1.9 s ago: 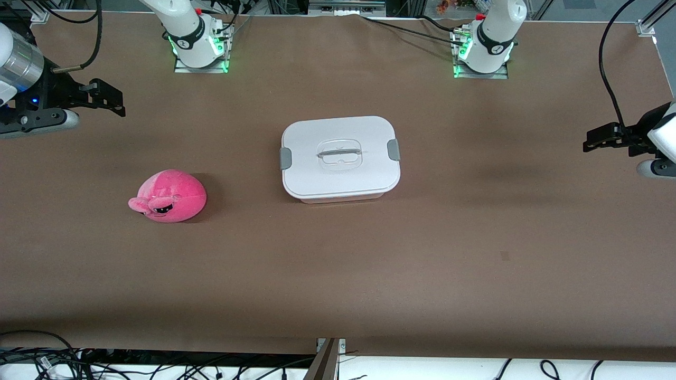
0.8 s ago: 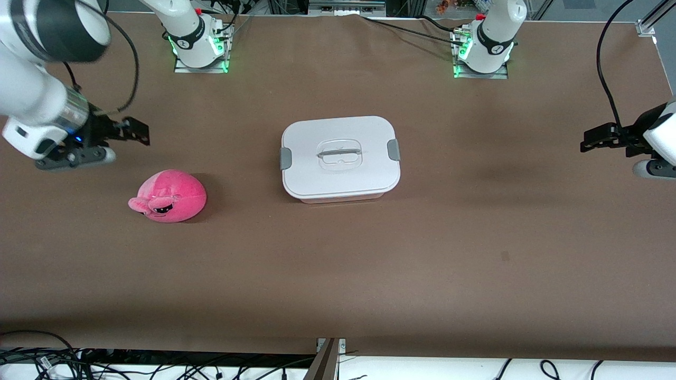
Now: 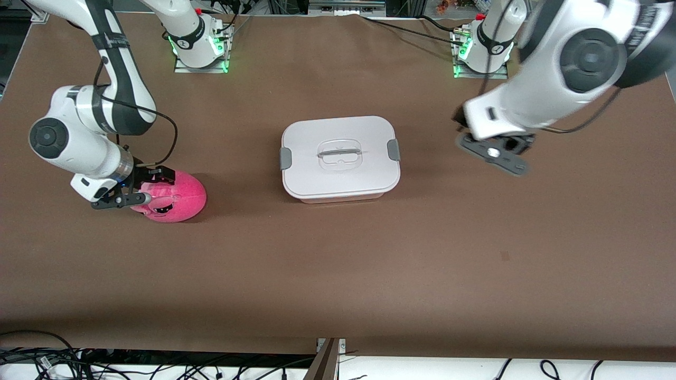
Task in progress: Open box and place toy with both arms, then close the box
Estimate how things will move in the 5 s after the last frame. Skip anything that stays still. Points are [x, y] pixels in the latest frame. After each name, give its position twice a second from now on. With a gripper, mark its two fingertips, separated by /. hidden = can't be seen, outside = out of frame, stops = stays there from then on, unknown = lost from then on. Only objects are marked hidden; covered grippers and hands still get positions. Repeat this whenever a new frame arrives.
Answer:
pink plush toy: [169, 196] [169, 196] [170, 196] [171, 194] [171, 191] [178, 187] [196, 182] [213, 175] [238, 163] [279, 147] [306, 145]
white box lid with grey handle: [340, 156] [340, 156] [340, 156] [340, 156] [340, 156] [340, 156] [344, 151] [359, 148] [413, 163] [502, 185] [548, 191]
robot's left gripper: [464, 129]/[500, 147] [372, 109]/[397, 134] [347, 128]/[357, 156] [339, 137]/[344, 165] [339, 140]/[342, 161] [341, 150]/[341, 152] [342, 146]/[342, 148] [351, 137]/[352, 139] [415, 156]/[416, 158] [504, 180]/[504, 183] [564, 188]/[564, 190]
robot's right gripper: [140, 186]/[170, 182] [148, 189]/[175, 186] [158, 190]/[166, 188] [153, 194]/[156, 193] [146, 190]/[149, 187] [158, 184]/[160, 180] [181, 176]/[182, 172] [198, 172]/[198, 168] [232, 155]/[232, 152] [276, 132]/[276, 129] [306, 137]/[305, 134]

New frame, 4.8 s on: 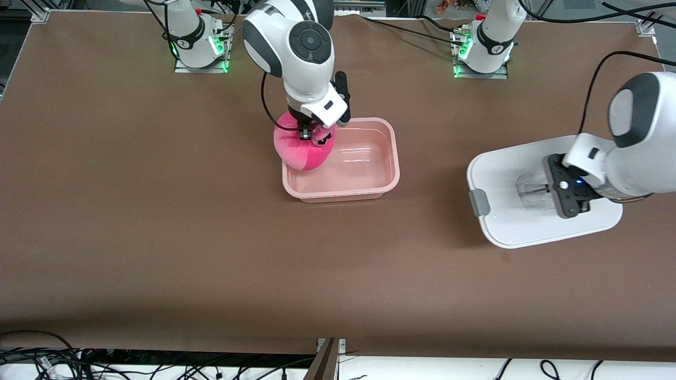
pink plush toy: [304, 141] [309, 151] [314, 161] [323, 165] [333, 165] [337, 165] [338, 165] [338, 165] hidden hidden hidden
white box lid with grey handle: [545, 191] [553, 192] [559, 192] [559, 192] [557, 192] [518, 188] [466, 181] [404, 171] [356, 159] [341, 155] [340, 156]
robot's left gripper: [550, 187]/[551, 190] [569, 189]/[570, 191] [566, 188]/[567, 191] [566, 188]/[566, 191] [564, 188]/[565, 191] [555, 188]/[555, 191] [491, 184]/[492, 186] [402, 161]/[403, 164] [350, 152]/[350, 155] [342, 148]/[342, 151] [340, 151]/[341, 153]
robot's right gripper: [302, 131]/[302, 128] [310, 145]/[310, 141] [311, 154]/[311, 151] [320, 176]/[319, 156] [335, 177]/[337, 150] [327, 178]/[334, 149] [236, 160]/[256, 126] [124, 173]/[155, 141] [87, 114]/[132, 99] [88, 118]/[131, 116] [75, 128]/[117, 127]

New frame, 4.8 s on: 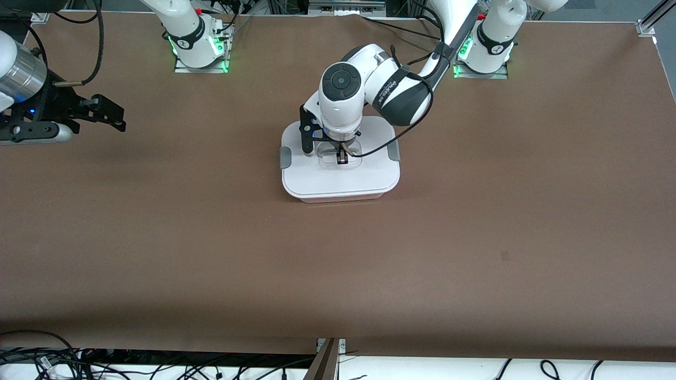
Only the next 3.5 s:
robot's left gripper: [340, 151]/[341, 153] [340, 150]/[341, 154] [343, 145]/[347, 170] [416, 192]/[434, 223] [503, 219]/[533, 246] [567, 188]/[607, 200] [573, 146]/[614, 151] [569, 147]/[609, 151]
robot's right gripper: [80, 130]/[122, 128] [72, 127]/[115, 126] [63, 125]/[107, 124] stops

